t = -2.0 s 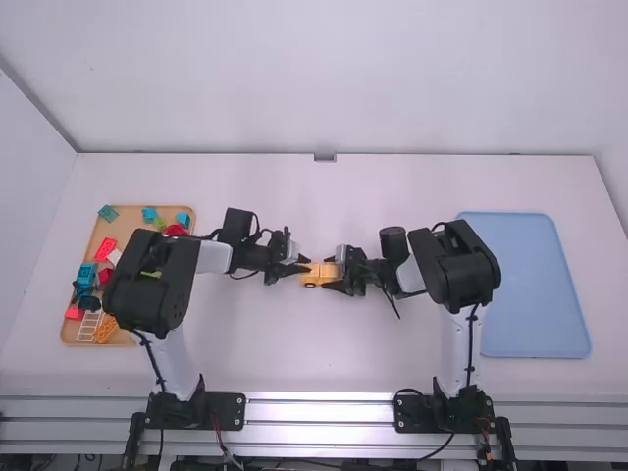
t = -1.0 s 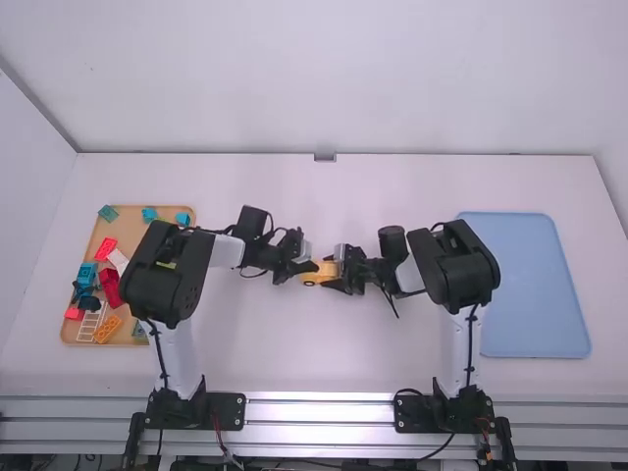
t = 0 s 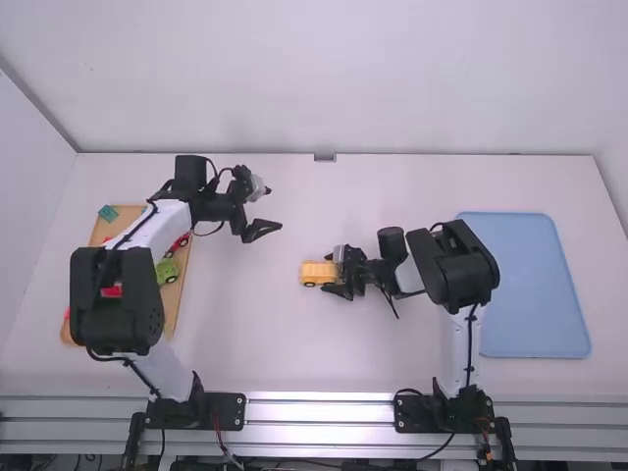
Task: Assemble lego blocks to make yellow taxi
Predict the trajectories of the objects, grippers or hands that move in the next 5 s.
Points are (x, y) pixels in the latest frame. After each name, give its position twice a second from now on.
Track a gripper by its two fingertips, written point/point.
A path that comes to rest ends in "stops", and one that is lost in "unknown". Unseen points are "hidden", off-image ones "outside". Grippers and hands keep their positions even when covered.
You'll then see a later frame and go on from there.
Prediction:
robot's left gripper: (273, 191)/(282, 225) (247, 186)/(267, 210) (182, 218)/(212, 205) (121, 310)/(125, 269) (108, 344)/(99, 315) (114, 341)/(103, 319) (123, 331)/(111, 314) (125, 336)/(114, 321) (121, 331)/(115, 323) (111, 306)/(107, 295) (155, 212)/(161, 204)
robot's right gripper: (322, 287)/(325, 258) (319, 291)/(324, 257) (336, 285)/(346, 252) (340, 262)/(354, 226) (340, 261)/(354, 224) (339, 262)/(352, 226) (339, 264)/(352, 227) (339, 264)/(352, 227) (339, 264)/(352, 228) (338, 261)/(353, 226) (318, 227)/(333, 196)

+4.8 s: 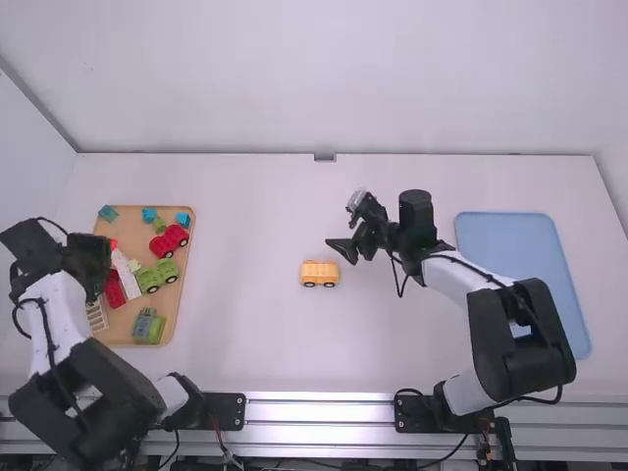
yellow-orange lego brick: hidden (275, 197) (289, 205) (301, 208) (322, 199) (342, 190) hidden hidden hidden hidden (370, 276)
robot's left gripper: (111, 250)/(112, 238) (245, 190)/(251, 193) (294, 213)/(296, 218) (303, 220)/(304, 225) (303, 218)/(304, 224) (285, 207)/(304, 214) (236, 210)/(270, 207) (228, 199)/(264, 199) (227, 199)/(263, 200) (222, 205)/(259, 206) (282, 223)/(292, 259)
robot's right gripper: (326, 239)/(345, 208) (311, 218)/(310, 192) (306, 219)/(300, 201) (296, 216)/(293, 205) (295, 212)/(294, 207) (332, 180)/(335, 177) (364, 227)/(372, 221) (361, 275)/(362, 265) (366, 279)/(369, 260) (365, 291)/(370, 255) (373, 288)/(384, 253)

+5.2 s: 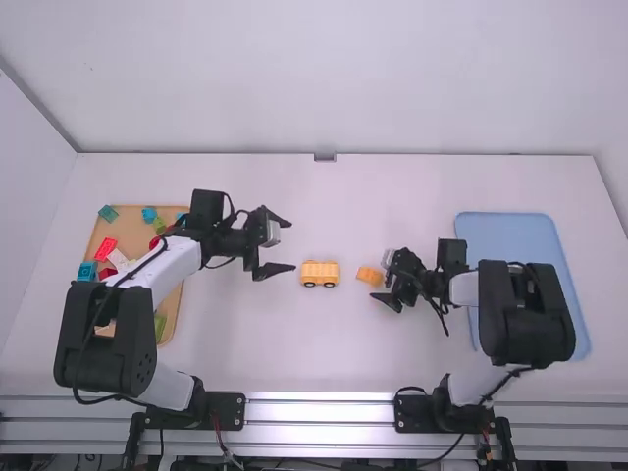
yellow-orange lego brick: (370, 276) (369, 275) (369, 275) (360, 267) (336, 265) (323, 265) (322, 264) stops
robot's left gripper: (292, 226)/(295, 267) (297, 229)/(297, 271) (297, 230)/(298, 272) (312, 255)/(311, 292) (319, 258)/(319, 282) stops
robot's right gripper: (371, 293)/(383, 259) (367, 290)/(375, 267) (369, 278)/(371, 273) (360, 267)/(362, 259) (337, 272)/(338, 262) (324, 272)/(325, 263) (322, 270)/(323, 261) (322, 269)/(323, 260) (324, 269)/(325, 261) (322, 270)/(323, 261) (319, 269)/(320, 260)

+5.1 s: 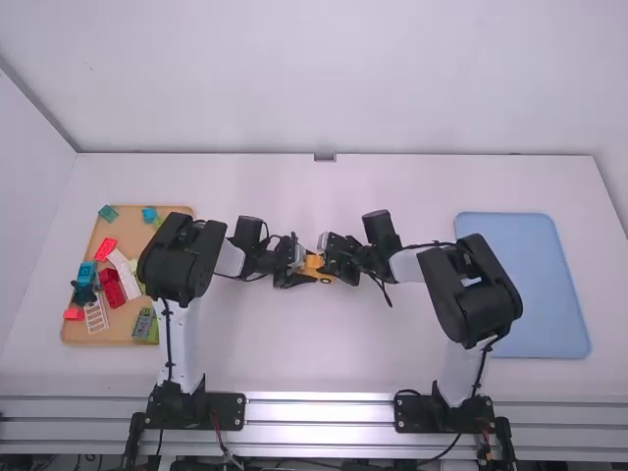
yellow lego car base: (316, 271) (319, 272) (320, 272) (320, 272) (319, 271) (331, 271) (393, 275) (455, 278) (503, 281) (502, 282) hidden
robot's left gripper: (317, 258)/(317, 278) (319, 259)/(319, 280) (319, 256)/(319, 283) (311, 249)/(314, 283) (259, 202)/(285, 231) (233, 197)/(268, 215) (222, 193)/(260, 205) (207, 188)/(248, 194) (206, 187)/(248, 193) (205, 185)/(247, 192) (184, 175)/(232, 185)
robot's right gripper: (319, 268)/(320, 259) (323, 271)/(326, 258) (326, 268)/(335, 235) (339, 285)/(348, 252) (313, 284)/(320, 250) (311, 277)/(316, 258) (341, 257)/(351, 239) (471, 238)/(493, 237) (487, 261)/(523, 272) (476, 245)/(520, 253) (445, 221)/(496, 219)

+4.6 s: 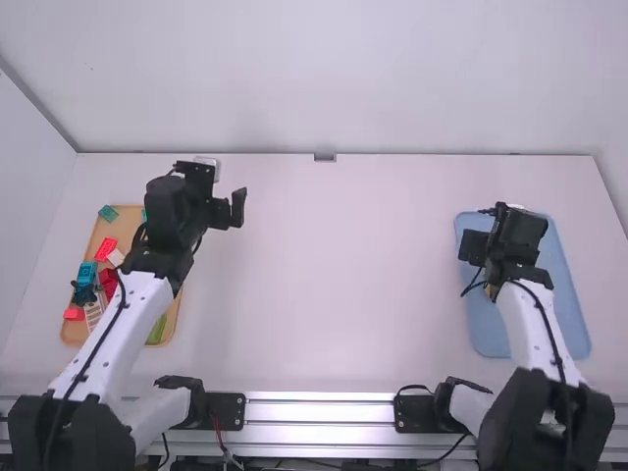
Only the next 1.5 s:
robot's left gripper: (202, 181)/(245, 189) (180, 177)/(229, 187) (167, 201)/(207, 204) (184, 244)/(204, 246)
robot's right gripper: (469, 236)/(514, 242) (441, 220)/(494, 217) (449, 223)/(490, 224) (449, 256)/(469, 257)

